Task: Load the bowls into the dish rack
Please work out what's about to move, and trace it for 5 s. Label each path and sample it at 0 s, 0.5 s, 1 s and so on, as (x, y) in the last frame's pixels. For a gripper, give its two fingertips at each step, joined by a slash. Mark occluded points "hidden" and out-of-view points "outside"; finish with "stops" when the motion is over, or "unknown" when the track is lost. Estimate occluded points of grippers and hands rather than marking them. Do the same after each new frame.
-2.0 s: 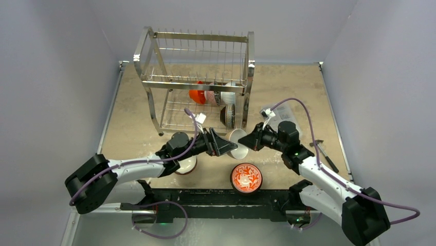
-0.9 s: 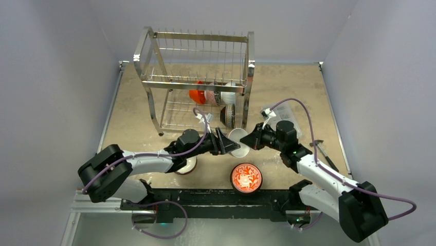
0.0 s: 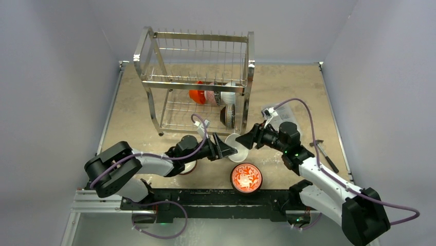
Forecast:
beige bowl with white inside: (236, 147) (230, 151) (224, 145) (217, 140) (210, 126) (205, 118) (203, 115) (203, 114) (207, 114) (211, 115) (213, 115)
robot's left gripper: (231, 152)/(237, 151) (226, 156)/(232, 153) (222, 153)/(228, 151) (213, 146)/(219, 143) (205, 134)/(213, 131) (199, 122)/(208, 120) (195, 118)/(206, 116) (196, 117)/(207, 116) (199, 116)/(212, 117) (202, 115)/(215, 117) (206, 116)/(219, 118)

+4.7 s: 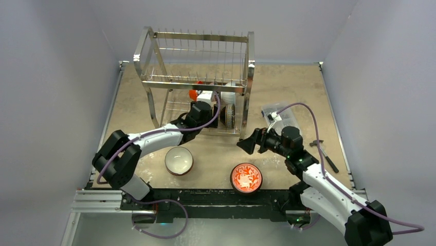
dark teal bowl with white inside: (179, 160) (179, 160) (179, 160) (179, 160) (179, 160) (178, 160) (185, 157) (201, 152) (216, 152) (226, 155) (229, 153)
pink patterned bowl: (179, 162) (179, 162) (179, 162) (179, 162) (179, 162) (179, 162) (186, 158) (202, 154) (217, 154) (225, 156) hidden
robot's left gripper: (204, 116)/(217, 118) (204, 117)/(221, 119) (198, 120)/(217, 122) (175, 132)/(194, 129) (157, 152)/(171, 145) (163, 157)/(169, 154) (169, 161)/(174, 159) (190, 153)/(192, 153) (211, 154)/(213, 154) (214, 153)/(216, 153) (215, 146)/(223, 146)
robot's right gripper: (237, 143)/(249, 139) (237, 143)/(249, 139) (237, 143)/(249, 139) (236, 142)/(248, 138) (235, 142)/(247, 138) (236, 142)/(247, 138) (236, 142)/(247, 138) (235, 142)/(247, 137) (230, 148)/(239, 143) (230, 151)/(235, 148) (236, 148)/(237, 148)

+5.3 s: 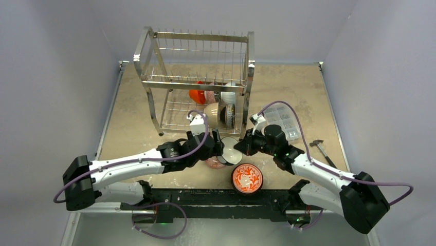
dark teal bowl with white inside: (230, 151) (230, 151) (230, 149) (230, 148) (230, 147) (230, 147) (230, 146) (223, 145) (214, 141) (202, 129) (192, 116)
robot's left gripper: (207, 144)/(223, 144) (204, 145)/(221, 146) (209, 145)/(225, 145) (216, 150)/(228, 149) (220, 151)/(230, 149) (224, 151)/(231, 150) (224, 152)/(230, 150) (219, 154)/(227, 152) (207, 148)/(216, 145) (193, 131)/(203, 128) (184, 121)/(196, 119)
robot's right gripper: (235, 146)/(235, 145) (235, 146)/(235, 146) (236, 143)/(236, 143) (236, 143)/(236, 143) (235, 140)/(235, 140) (235, 141)/(235, 141) (235, 141)/(236, 140) (230, 138)/(238, 134) (229, 139)/(242, 134) stops

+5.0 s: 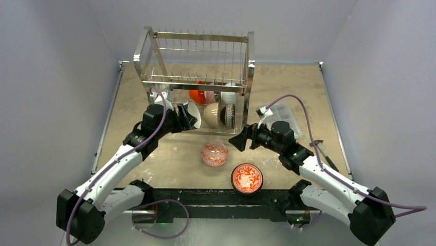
dark teal bowl with white inside: (191, 116) (185, 110) (180, 106) (180, 105) (180, 108) (174, 108) (174, 108) (174, 106) (174, 103) stops
robot's left gripper: (183, 121)/(196, 119) (177, 114)/(190, 112) (174, 106)/(187, 104) (173, 102)/(187, 101) (178, 95)/(179, 95) (174, 101)/(179, 100) (170, 110)/(180, 103) (171, 122)/(179, 113) (175, 119)/(181, 111) (175, 118)/(179, 109) (173, 116)/(176, 106)

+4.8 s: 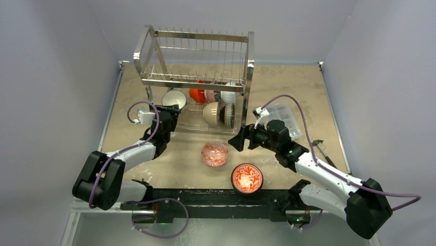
dark teal bowl with white inside: (174, 101) (176, 102) (176, 106) (181, 106) (195, 116) (213, 132) (223, 141) (231, 141) (230, 146) stops
robot's left gripper: (173, 117)/(176, 105) (174, 115)/(175, 110) (173, 116)/(173, 115) (170, 114)/(170, 113) (184, 126)/(185, 125) (204, 140)/(205, 139) (212, 140)/(213, 140) (211, 142)/(226, 143) (215, 138)/(232, 140) (224, 147)/(239, 150) (227, 146)/(236, 148)
robot's right gripper: (229, 141)/(242, 135) (229, 141)/(243, 135) (229, 141)/(243, 135) (229, 141)/(242, 135) (226, 141)/(238, 134) (224, 145)/(234, 138) (226, 145)/(232, 141) (234, 140)/(235, 140) (233, 145)/(234, 145) stops

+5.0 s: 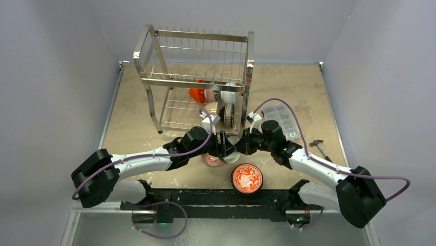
dark teal bowl with white inside: (229, 149) (229, 148) (218, 141) (201, 127) (190, 117) (183, 111) (179, 103) (177, 95) (178, 88) (178, 84) (179, 83)
robot's left gripper: (227, 146)/(236, 148) (227, 145)/(235, 147) (215, 140)/(224, 139) (199, 126)/(207, 123) (183, 116)/(191, 111) (173, 110)/(182, 105) (173, 102)/(182, 99) (169, 93)/(179, 90) (170, 87)/(180, 86) (171, 83)/(173, 83) (165, 85)/(166, 85)
robot's right gripper: (232, 147)/(233, 147) (230, 146)/(237, 143) (230, 144)/(238, 140) (230, 144)/(239, 139) stops

